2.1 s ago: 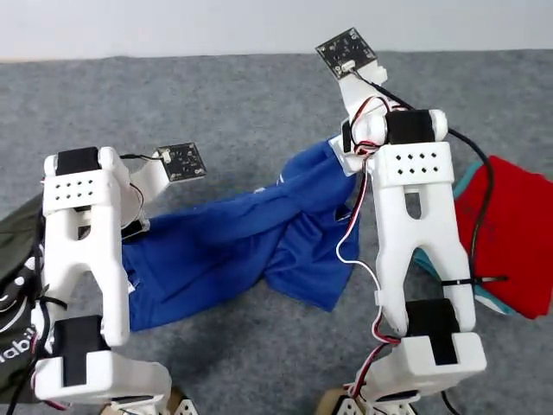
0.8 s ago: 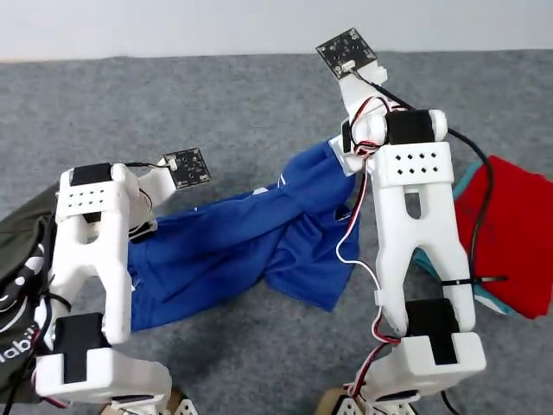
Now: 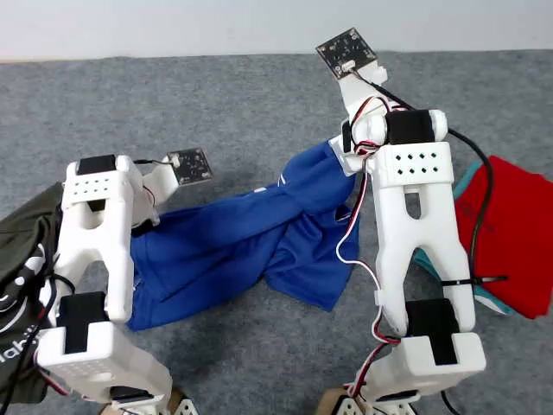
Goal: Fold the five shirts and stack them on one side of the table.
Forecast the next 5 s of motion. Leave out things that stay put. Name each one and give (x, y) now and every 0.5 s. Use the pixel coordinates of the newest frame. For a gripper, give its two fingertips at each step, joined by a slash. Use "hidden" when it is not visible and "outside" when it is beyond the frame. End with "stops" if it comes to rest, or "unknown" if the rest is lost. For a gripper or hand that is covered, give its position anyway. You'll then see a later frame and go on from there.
blue T-shirt: (249, 240) (246, 234) (242, 176) (246, 137) (246, 207) (253, 248) (264, 239) (265, 225) (269, 224) (273, 227) (276, 244)
left gripper: (142, 236)/(138, 232) (128, 214)/(124, 210) (79, 100)/(73, 98) (2, 76)/(0, 76) (24, 122)/(17, 119) (65, 154)/(56, 150) (120, 145)/(113, 142) (141, 125)/(136, 122) (142, 135)/(137, 132) (143, 153)/(138, 149) (141, 196)/(136, 192)
right gripper: (353, 170)/(359, 172) (353, 170)/(359, 172) (383, 87)/(390, 86) (433, 65)/(443, 63) (409, 107)/(418, 105) (379, 135)/(387, 133) (354, 127)/(360, 127) (352, 115)/(359, 115) (359, 126)/(365, 127) (361, 146)/(367, 147) (357, 222)/(363, 223)

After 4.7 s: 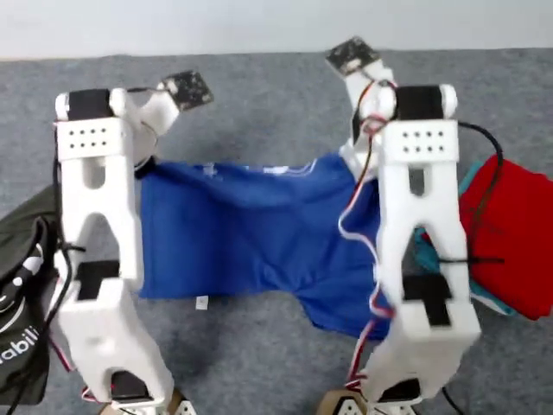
blue T-shirt: (275, 236) (276, 249) (276, 252) (278, 255) (280, 257) (281, 252) (282, 248) stops
left gripper: (145, 171)/(140, 168) (138, 212)/(133, 207) (143, 239)/(137, 233) (149, 231)/(143, 226) (156, 224)/(149, 219) (157, 212)/(151, 207) (159, 199)/(153, 195) (162, 193)/(156, 188) (167, 211)/(160, 206) (172, 229)/(165, 223) (172, 233)/(165, 227)
right gripper: (354, 168)/(360, 169) (359, 258)/(365, 259) (378, 287)/(384, 288) (369, 256)/(375, 256) (360, 225)/(366, 225) (366, 211)/(372, 211) (371, 197)/(377, 198) (373, 188)/(379, 188) (362, 196)/(368, 197) (351, 204)/(357, 205) (346, 207)/(352, 208)

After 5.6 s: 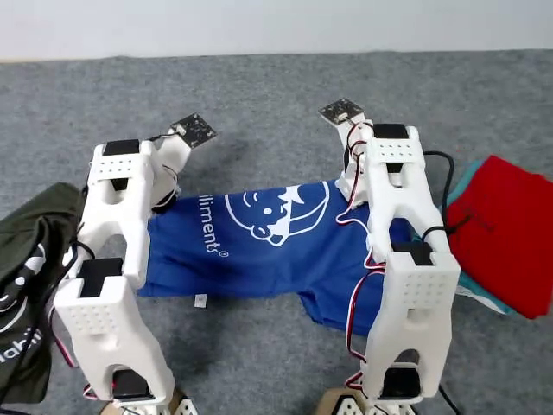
left gripper: (162, 214)/(156, 208) (166, 210)/(159, 203) (176, 230)/(168, 224) (186, 250)/(178, 244) (186, 273)/(177, 267) (175, 290)/(166, 284) (169, 284)/(160, 278) (173, 269)/(164, 263) (185, 256)/(176, 251) (232, 265)/(223, 259) (290, 298)/(283, 290)
right gripper: (351, 201)/(357, 201) (351, 201)/(359, 201) (356, 199)/(365, 198) (360, 198)/(372, 196) (374, 198)/(385, 195) (375, 199)/(385, 196) (375, 202)/(385, 200) (386, 209)/(396, 208) (399, 217)/(409, 216) (419, 229)/(429, 230) (430, 243)/(440, 245)

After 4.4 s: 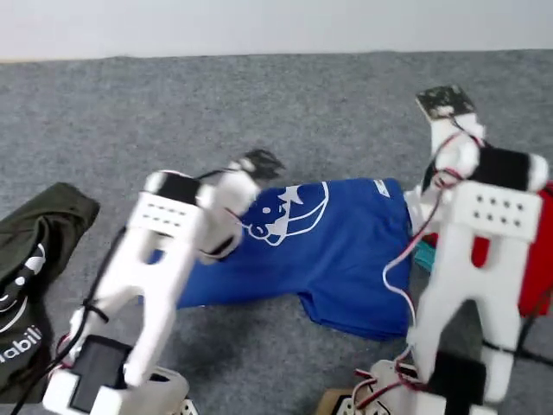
blue T-shirt: (280, 249) (280, 249) (280, 249) (280, 249) (278, 247) (269, 241) (270, 242) (272, 242) (273, 243) (270, 242) (262, 239)
left gripper: (220, 259)/(211, 252) (278, 292)/(271, 284) (336, 325)/(332, 315) (364, 337)/(361, 323) (363, 315)/(361, 310) (348, 267)/(345, 261) (359, 272)/(356, 266) (367, 277)/(365, 271) (372, 281)/(369, 275) (359, 272)/(356, 267) (320, 245)/(315, 239)
right gripper: (416, 227)/(427, 227) (428, 241)/(438, 242) (439, 255)/(449, 257) (442, 258)/(451, 260) stops

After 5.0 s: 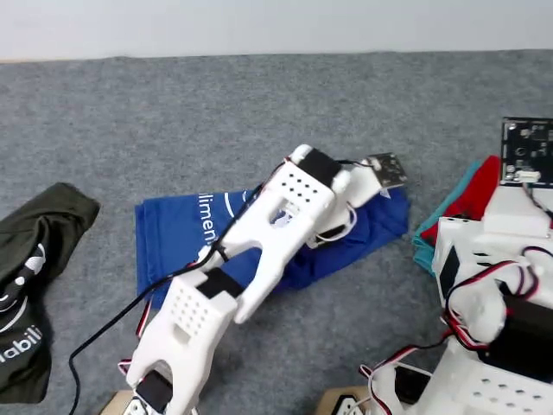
left gripper: (320, 245)/(315, 239) (309, 227)/(303, 221) (301, 225)/(293, 218) (297, 258)/(289, 251) (297, 256)/(289, 249) (311, 261)/(302, 255) (283, 217)/(268, 211) (188, 225)/(159, 216) (172, 241)/(138, 237) (164, 247)/(128, 246) (171, 256)/(134, 254)
right gripper: (442, 259)/(452, 262) (442, 260)/(452, 262) (442, 259)/(452, 262) (442, 252)/(451, 255) (441, 248)/(451, 250) (441, 248)/(450, 251) (431, 243)/(441, 246) (423, 249)/(432, 252) (417, 257)/(427, 259) stops

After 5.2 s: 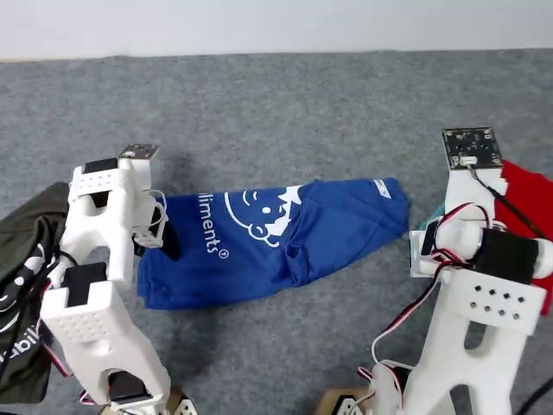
blue T-shirt: (262, 239) (257, 239) (223, 243) (233, 240) (257, 236) (274, 233) (282, 231) stops
left gripper: (177, 260)/(141, 257) (165, 254)/(156, 252) (130, 254)/(123, 252) (172, 239)/(165, 235) (236, 221)/(229, 218) (279, 215)/(272, 211) (315, 222)/(305, 218) (299, 236)/(285, 231) (218, 239)/(206, 237) (138, 242)/(127, 242) (106, 247)/(95, 249)
right gripper: (417, 257)/(427, 259) (419, 254)/(429, 257) (423, 248)/(432, 251) (423, 248)/(432, 251) (418, 255)/(428, 258) (417, 253)/(427, 256) (417, 252)/(427, 255) (400, 245)/(409, 247) (356, 228)/(366, 228) (313, 210)/(322, 209) (327, 201)/(336, 200)

